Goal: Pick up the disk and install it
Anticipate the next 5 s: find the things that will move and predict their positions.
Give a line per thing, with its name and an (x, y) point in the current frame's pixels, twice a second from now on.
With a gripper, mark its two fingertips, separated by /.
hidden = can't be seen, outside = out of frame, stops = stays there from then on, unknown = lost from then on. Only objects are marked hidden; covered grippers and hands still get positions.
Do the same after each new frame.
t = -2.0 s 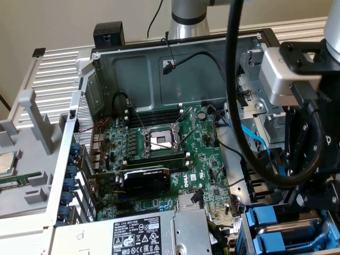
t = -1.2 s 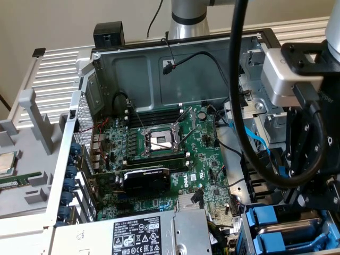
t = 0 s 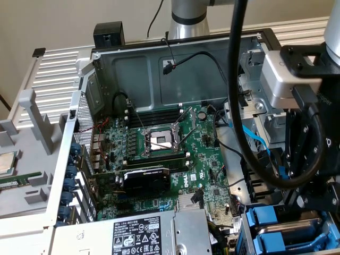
black two-finger gripper: (294, 215)/(291, 208) (294, 215)/(291, 208) (295, 216)/(290, 206) (296, 216)/(290, 202) (297, 213)/(291, 198) (300, 208)/(293, 194) (302, 202)/(295, 188) (305, 197)/(298, 183) (309, 185)/(302, 171) (310, 176)/(302, 162) (305, 173)/(298, 160)

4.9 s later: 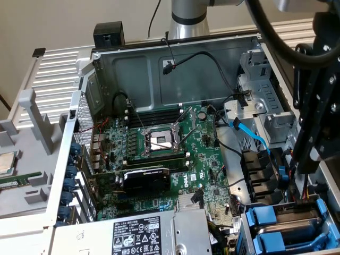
black two-finger gripper: (307, 173)/(299, 160) (300, 172)/(292, 158) (295, 171)/(288, 158) (291, 171)/(284, 157) (290, 171)/(284, 157) (290, 171)/(283, 157) (290, 171)/(283, 157) (290, 171)/(283, 157) (287, 173)/(281, 159) (285, 177)/(279, 163) (284, 179)/(279, 165)

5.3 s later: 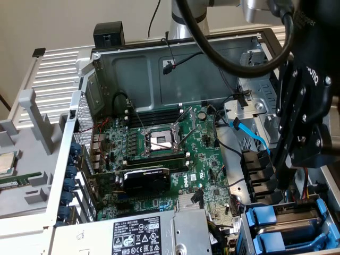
black two-finger gripper: (284, 180)/(279, 166) (284, 181)/(279, 167) (284, 181)/(279, 167) (284, 182)/(279, 168) (284, 184)/(278, 169) (283, 186)/(278, 171) (283, 188)/(278, 172) stops

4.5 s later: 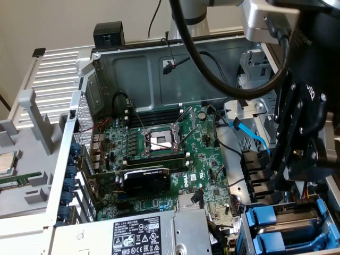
black two-finger gripper: (283, 190)/(277, 173) (282, 190)/(277, 173) (282, 190)/(277, 173) (282, 191)/(277, 174) (282, 191)/(277, 174) (282, 191)/(277, 174) (282, 191)/(277, 174) (282, 192)/(276, 175) (281, 189)/(277, 178) (280, 188)/(278, 181) (280, 188)/(278, 181)

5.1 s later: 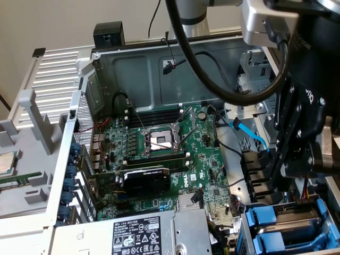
black two-finger gripper: (280, 188)/(278, 181) (283, 186)/(281, 180) (285, 184)/(283, 178) (287, 183)/(285, 177) (288, 184)/(285, 177) (288, 184)/(286, 177) (288, 184)/(286, 177) (289, 184)/(287, 178) (291, 187)/(288, 181) (292, 194)/(289, 187) (293, 199)/(290, 193)

